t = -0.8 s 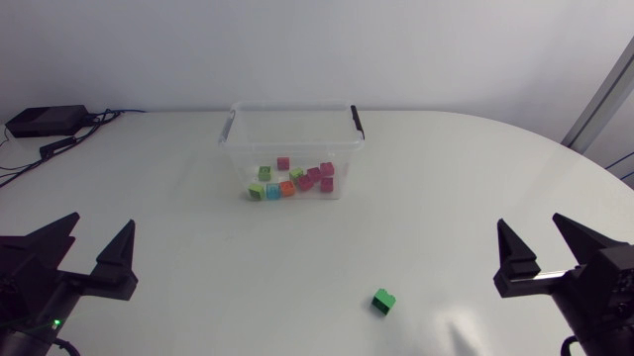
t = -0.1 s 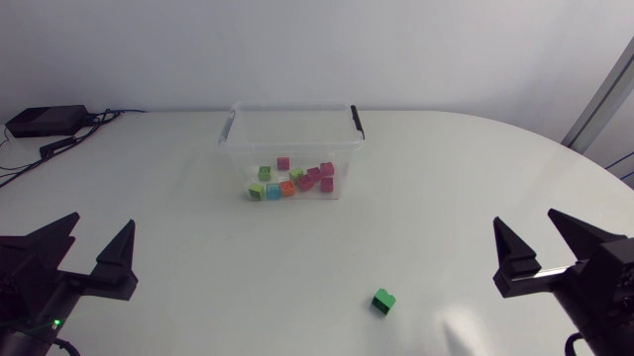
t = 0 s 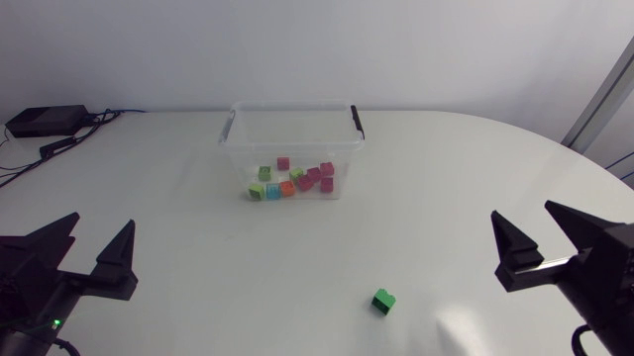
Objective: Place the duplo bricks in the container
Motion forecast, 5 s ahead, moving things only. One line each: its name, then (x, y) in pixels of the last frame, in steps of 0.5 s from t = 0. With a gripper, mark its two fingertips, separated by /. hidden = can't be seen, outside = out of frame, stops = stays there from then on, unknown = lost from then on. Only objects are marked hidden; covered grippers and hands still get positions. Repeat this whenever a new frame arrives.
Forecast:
green duplo brick: (383, 302) (383, 302) (383, 302) (383, 302) (383, 300) (380, 266) (350, 135) (322, 138) (317, 160) (316, 179) (316, 187)
robot's right gripper: (484, 218)/(540, 208) (407, 277)/(442, 246) (385, 316)/(412, 278) (378, 333)/(402, 295) (375, 316)/(388, 298) (377, 290)/(384, 282) (343, 125)/(352, 121) (314, 122)/(326, 117) (358, 73)/(402, 61) (480, 111)/(548, 97) (543, 155)/(621, 147)

